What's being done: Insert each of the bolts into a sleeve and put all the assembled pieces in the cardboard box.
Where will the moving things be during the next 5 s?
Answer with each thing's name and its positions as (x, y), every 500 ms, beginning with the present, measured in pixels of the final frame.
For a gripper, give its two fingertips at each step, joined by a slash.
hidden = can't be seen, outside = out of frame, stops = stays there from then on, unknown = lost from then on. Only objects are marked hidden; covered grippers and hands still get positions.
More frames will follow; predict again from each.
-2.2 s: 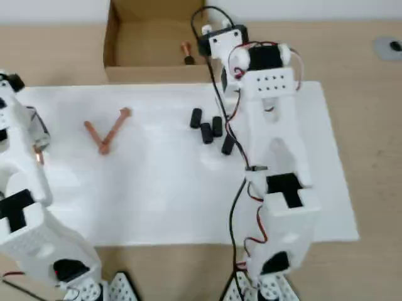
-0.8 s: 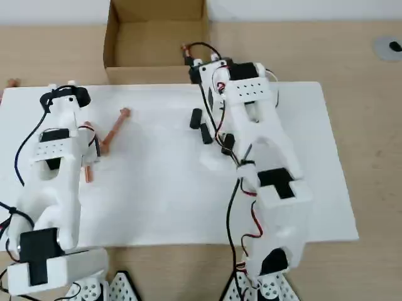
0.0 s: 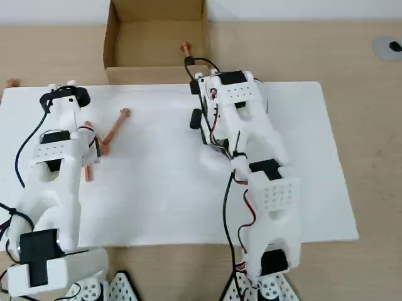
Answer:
copper bolt: (87, 163) (87, 163) (87, 163) (89, 163) (88, 163) (80, 157) (40, 115) (23, 137) (14, 126) (59, 119) (87, 134)
black sleeve: (225, 144) (229, 142) (220, 124) (221, 119) (220, 119) (220, 119) hidden (185, 104) hidden (131, 149) (131, 159)
left gripper: (79, 152)/(96, 152) (79, 152)/(96, 152) (79, 152)/(96, 152) (81, 151)/(101, 147) (81, 151)/(98, 149) (75, 148)/(84, 147) (36, 117)/(46, 116) (19, 139)/(30, 133) (11, 130)/(23, 122) (47, 114)/(58, 108) (76, 129)/(92, 124)
right gripper: (217, 141)/(242, 134) (222, 139)/(246, 134) (215, 122)/(233, 119) (216, 116)/(229, 114) (215, 116)/(228, 114) (214, 111)/(227, 109) (202, 72)/(217, 68) (179, 103)/(192, 95) (167, 130)/(180, 121) (120, 152)/(134, 139) (121, 163)/(135, 149)

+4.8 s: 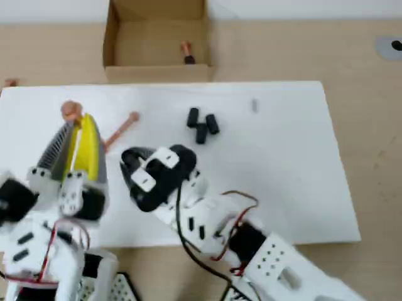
copper bolt: (79, 124) (98, 149) (108, 145) (106, 133) (106, 124) (99, 122) (92, 129) (110, 126) (125, 125) (127, 130) (129, 133)
black sleeve: (131, 159) (131, 159) (130, 156) (130, 157) (130, 156) (130, 156) (130, 156) hidden hidden (146, 145) (144, 149)
left gripper: (70, 120)/(86, 114) (85, 144)/(101, 140) (96, 135)/(111, 131) (93, 123)/(106, 119) (95, 112)/(106, 109) (88, 109)/(97, 106) (79, 115)/(89, 113) (100, 111)/(110, 111) (117, 111)/(127, 111) (111, 128)/(127, 123) (111, 131)/(129, 127)
right gripper: (121, 163)/(135, 149) (121, 164)/(135, 149) (121, 161)/(133, 145) (120, 161)/(133, 145) (121, 161)/(133, 145) (119, 160)/(132, 144) (120, 159)/(133, 145) (121, 160)/(134, 146) (122, 160)/(135, 146) (134, 150)/(147, 136) (135, 152)/(147, 138)

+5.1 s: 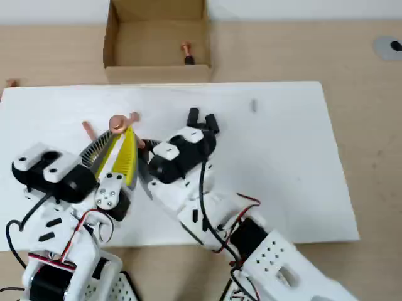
copper bolt: (129, 134) (130, 136) (131, 135) (143, 132) (136, 131) (142, 132) (140, 132) (138, 132) (137, 133) (136, 136) (128, 138)
left gripper: (112, 130)/(129, 127) (114, 130)/(131, 127) (113, 127)/(129, 126) (105, 122)/(126, 122) (91, 122)/(114, 121) (88, 131)/(118, 130) (92, 131)/(123, 131) (96, 131)/(127, 132) (102, 129)/(133, 130) (120, 120)/(146, 121) (118, 122)/(135, 117)
right gripper: (134, 154)/(146, 140) (132, 155)/(143, 142) (130, 157)/(141, 145) (130, 157)/(143, 143) (128, 156)/(142, 143) (128, 156)/(143, 143) (129, 157)/(143, 144) (130, 158)/(144, 145) stops

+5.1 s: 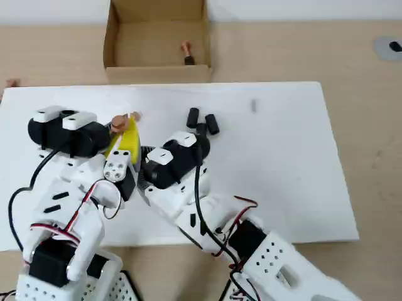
left gripper: (116, 123)/(132, 117) (116, 125)/(131, 119) (117, 127)/(131, 121) (118, 120)/(142, 121) (110, 113)/(145, 115) (88, 122)/(126, 122) (59, 141)/(98, 138) (50, 150)/(88, 149) (59, 153)/(97, 153) (78, 141)/(112, 145) (102, 119)/(129, 130)
right gripper: (128, 160)/(140, 146) (127, 157)/(139, 143) (126, 155)/(138, 140) (129, 154)/(142, 139) (130, 153)/(143, 138) (141, 117)/(154, 105) (159, 57)/(172, 51) (171, 44)/(184, 39) (174, 50)/(193, 43) (178, 45)/(202, 36) (205, 38)/(229, 33)

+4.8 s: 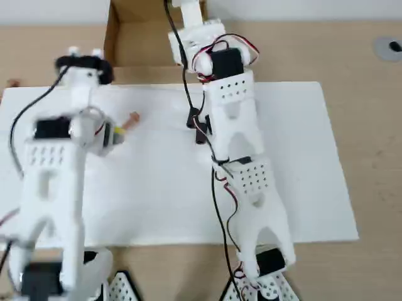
copper bolt: (122, 130) (122, 130) (122, 130) (123, 132) hidden hidden (79, 147) (80, 146) (85, 144) stops
copper bolt: hidden (95, 139) hidden hidden hidden hidden hidden (77, 142) stops
left gripper: (96, 123)/(124, 131) (112, 113)/(135, 127) (114, 124)/(135, 140) (122, 124)/(134, 131) (102, 127)/(113, 135) (87, 142)/(107, 151) (77, 146)/(103, 157) (77, 136)/(102, 150) (75, 130)/(92, 145) (78, 133)/(94, 151) (81, 132)/(96, 149)
right gripper: (185, 39)/(209, 33) (234, 36)/(259, 33) (258, 28)/(285, 26) (259, 28)/(287, 26) (190, 33)/(226, 29) (188, 75)/(217, 69) (187, 105)/(212, 98) (187, 115)/(212, 108) (187, 120)/(212, 112) stops

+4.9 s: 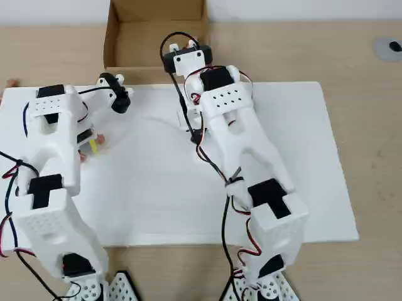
copper bolt: (86, 144) hidden hidden hidden (75, 125) hidden (15, 161) (10, 149) (35, 123) (73, 109) (106, 104)
black sleeve: (199, 133) (199, 133) (198, 133) (198, 133) (198, 133) hidden hidden hidden (181, 104) (177, 116) (169, 135)
left gripper: (80, 134)/(95, 151) (87, 127)/(100, 138) (90, 122)/(100, 128) (77, 123)/(88, 129) (73, 140)/(85, 146) (63, 162)/(77, 165) (25, 160)/(38, 156) (6, 149)/(17, 141) (31, 123)/(44, 114) (69, 108)/(83, 100) (100, 104)/(116, 97)
right gripper: (187, 120)/(212, 112) (188, 120)/(212, 113) (188, 123)/(212, 115) (187, 131)/(211, 123) (186, 136)/(209, 128) (188, 136)/(206, 129) (191, 131)/(206, 127) (195, 116)/(208, 112) (182, 106)/(196, 98) (168, 117)/(182, 106) (160, 135)/(173, 123)

